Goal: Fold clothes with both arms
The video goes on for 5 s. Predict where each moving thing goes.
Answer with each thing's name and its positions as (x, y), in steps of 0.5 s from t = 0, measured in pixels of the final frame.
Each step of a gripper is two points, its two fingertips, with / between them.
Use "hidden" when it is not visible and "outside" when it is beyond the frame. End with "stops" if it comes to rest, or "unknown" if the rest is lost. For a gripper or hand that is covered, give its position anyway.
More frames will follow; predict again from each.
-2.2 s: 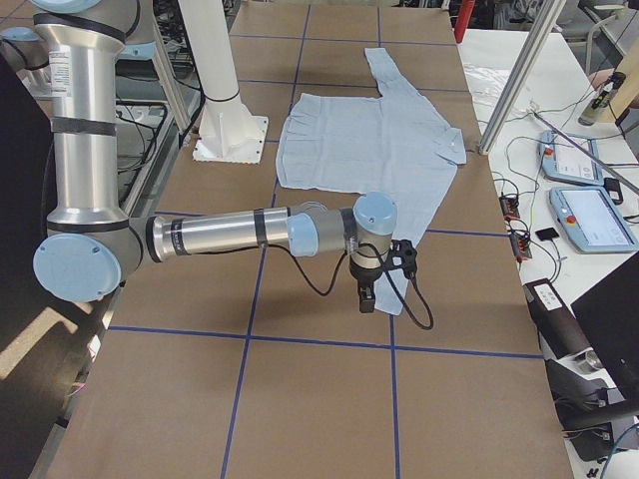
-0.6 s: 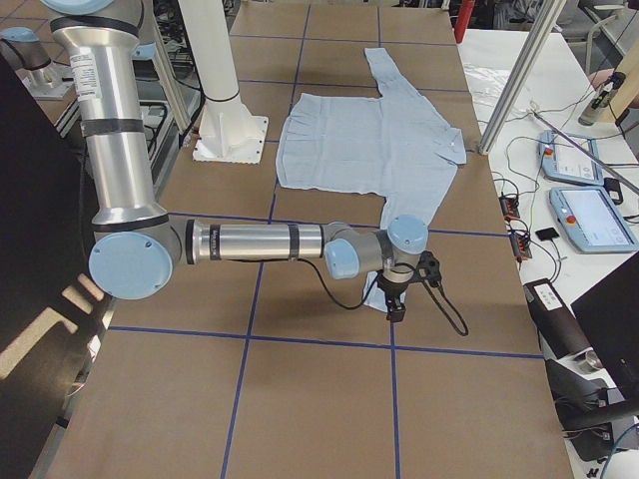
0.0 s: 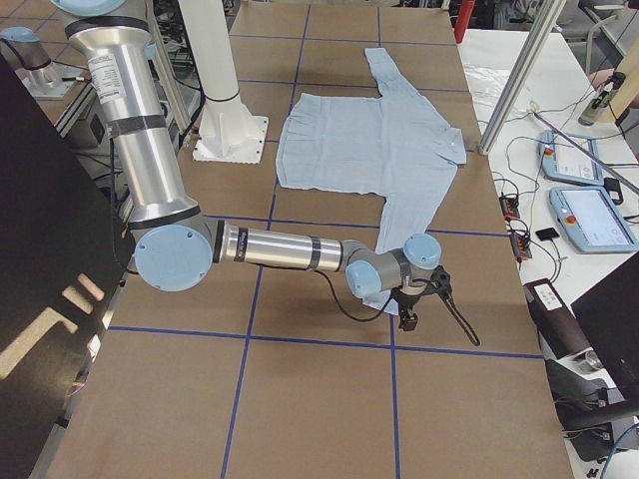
robot's right gripper: (394, 297)/(403, 325) (392, 296)/(401, 320) (395, 295)/(403, 317) (394, 300)/(401, 318) (393, 305)/(398, 320) (394, 309)/(397, 317) (403, 300)/(403, 300) (402, 268)/(402, 268) (392, 211)/(392, 211) (389, 152)/(389, 152) (394, 108)/(394, 108)

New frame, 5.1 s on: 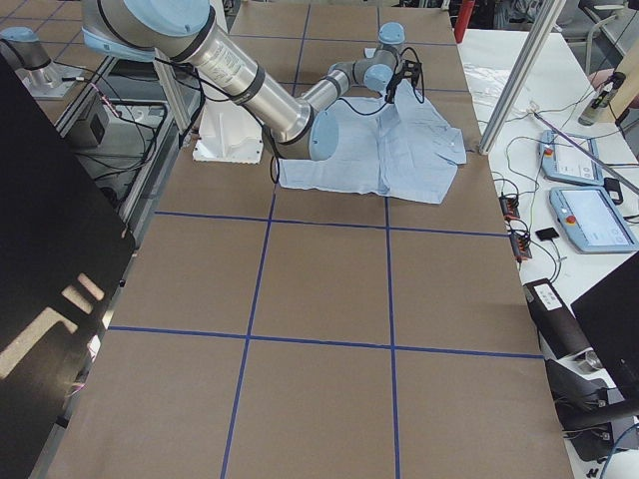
robot's left gripper: outside/(365, 1) outside/(365, 2) outside/(365, 3) outside/(365, 3) outside/(367, 6) (379, 13)/(378, 20) (375, 30)/(378, 36) (370, 38)/(373, 43) (368, 45)/(371, 50) (366, 47)/(369, 52) (363, 47)/(366, 51)
robot's right gripper: (392, 104)/(392, 104) (388, 94)/(388, 94) (385, 91)/(385, 91) (385, 91)/(385, 91) (387, 75)/(384, 86) (389, 75)/(384, 93) (389, 101)/(383, 121) (402, 123)/(395, 144) (399, 133)/(391, 155) stops

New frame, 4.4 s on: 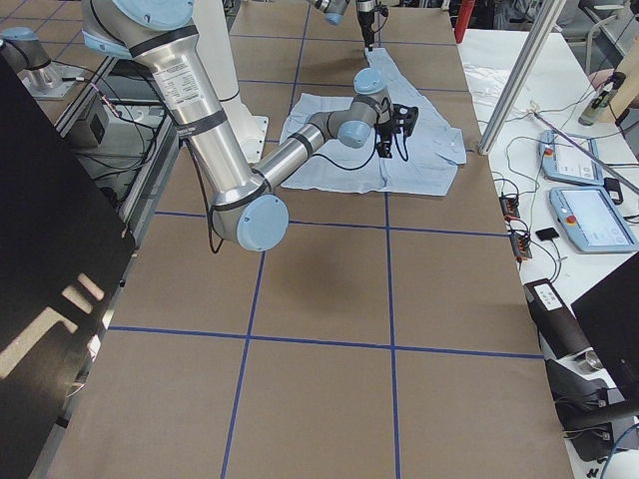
robot's left gripper: (366, 47)/(370, 52) (363, 47)/(366, 51) (364, 48)/(366, 51) (365, 50)/(365, 50) (383, 54)/(383, 54) (399, 71)/(399, 71) (398, 104)/(398, 104) (384, 126)/(384, 126) (375, 134)/(376, 135) (371, 134)/(377, 135) (363, 123)/(371, 123)
robot's right gripper: (398, 134)/(390, 156) (398, 135)/(390, 157) (399, 137)/(391, 159) (398, 139)/(390, 161) (398, 147)/(392, 169) (400, 163)/(395, 186) (402, 174)/(396, 198) (401, 177)/(396, 201) (399, 181)/(394, 205) (399, 182)/(393, 206) (379, 170)/(374, 193)

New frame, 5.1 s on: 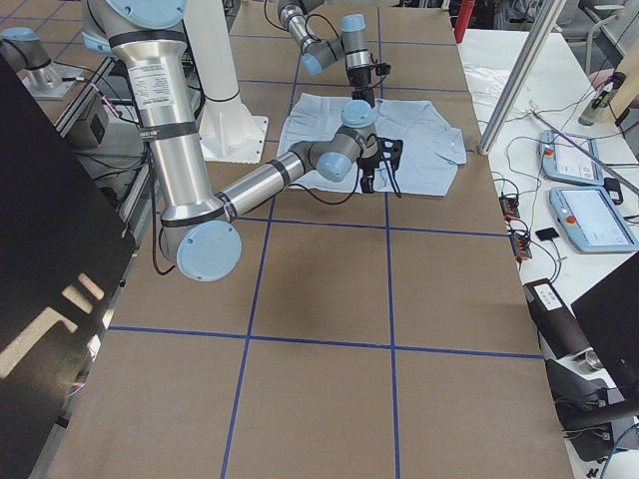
robot's left gripper: (360, 118)/(367, 118) (351, 97)/(355, 98) (349, 89)/(351, 90) stops
robot's right gripper: (372, 166)/(366, 189) (332, 160)/(323, 180) (310, 167)/(298, 183) (302, 171)/(289, 186) (300, 175)/(287, 189) (298, 177)/(285, 190) (295, 177)/(283, 190) (292, 177)/(281, 189) (290, 181)/(283, 189) (286, 185)/(286, 185) (284, 183)/(284, 183)

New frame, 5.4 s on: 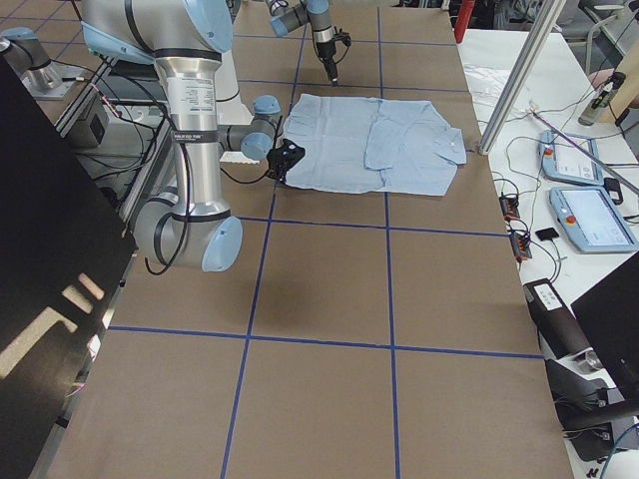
robot's left gripper: (335, 81)/(338, 87) (314, 86)/(318, 92) (308, 89)/(312, 95) (306, 91)/(309, 97) (304, 93)/(306, 98) (303, 94)/(304, 98) (303, 96)/(303, 97) (301, 95)/(301, 95) (293, 89)/(293, 89) (284, 87)/(284, 87) (308, 77)/(308, 77)
robot's right gripper: (284, 183)/(283, 183) (283, 182)/(283, 182) (283, 181)/(283, 182) (283, 181)/(283, 181) (283, 181)/(283, 181) (283, 180)/(283, 180) (283, 180)/(283, 180) (282, 178)/(282, 178) (275, 174)/(274, 174) (274, 169)/(274, 169) (301, 158)/(301, 159)

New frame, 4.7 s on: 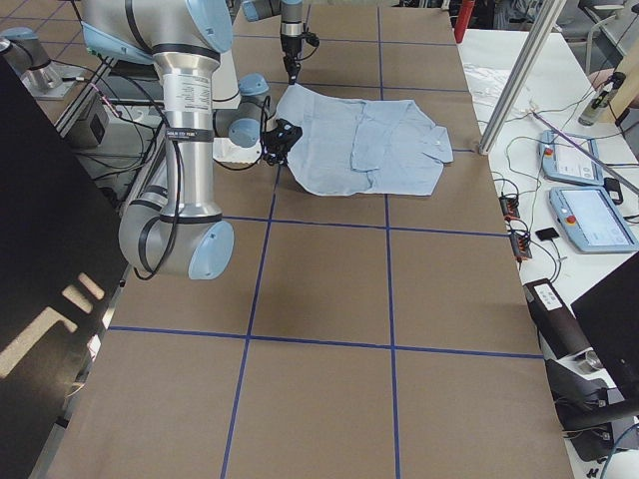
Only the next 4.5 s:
light blue shirt: (359, 144) (369, 144) (379, 144) (386, 145) (391, 146) (395, 146) stops
robot's left gripper: (289, 86)/(289, 86) (321, 67)/(321, 67) (340, 56)/(340, 56) (365, 64)/(365, 64) (388, 71)/(388, 71) (406, 79)/(407, 79) (418, 86)/(418, 86) (417, 92)/(417, 92) (414, 92)/(417, 93) (412, 88)/(416, 89)
robot's right gripper: (283, 166)/(282, 166) (312, 153)/(312, 153) (332, 143)/(332, 143) (358, 149)/(358, 149) (392, 158)/(392, 158) (417, 168)/(417, 168) (423, 177)/(423, 177) (426, 182)/(425, 182) (428, 177)/(422, 184) (410, 165)/(396, 182)

